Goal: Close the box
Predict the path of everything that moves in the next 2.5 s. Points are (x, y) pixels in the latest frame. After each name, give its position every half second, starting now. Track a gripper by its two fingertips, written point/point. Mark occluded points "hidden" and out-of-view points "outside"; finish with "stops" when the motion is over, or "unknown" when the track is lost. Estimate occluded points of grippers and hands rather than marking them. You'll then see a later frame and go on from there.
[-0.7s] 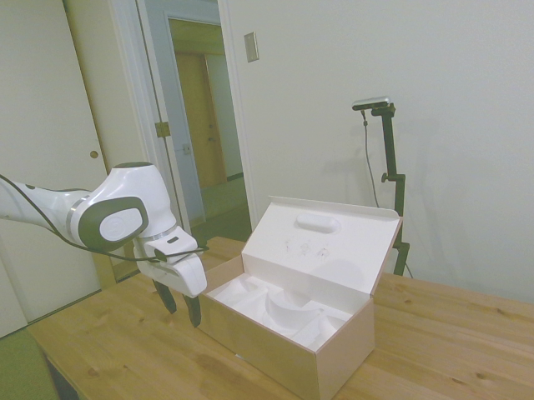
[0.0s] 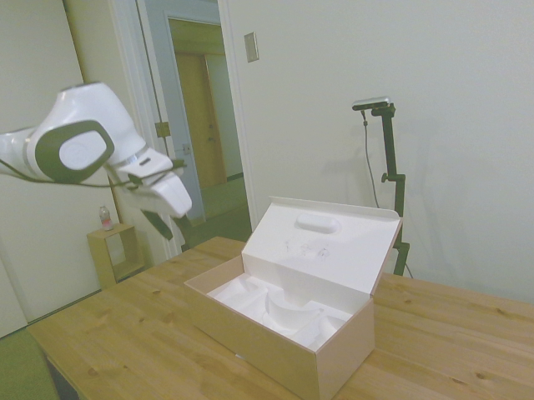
gripper: (199, 234)/(177, 228) (258, 175)/(235, 174) (313, 167)/(289, 167) (343, 180)/(318, 180) (359, 211)/(334, 209) (324, 199)/(301, 193)

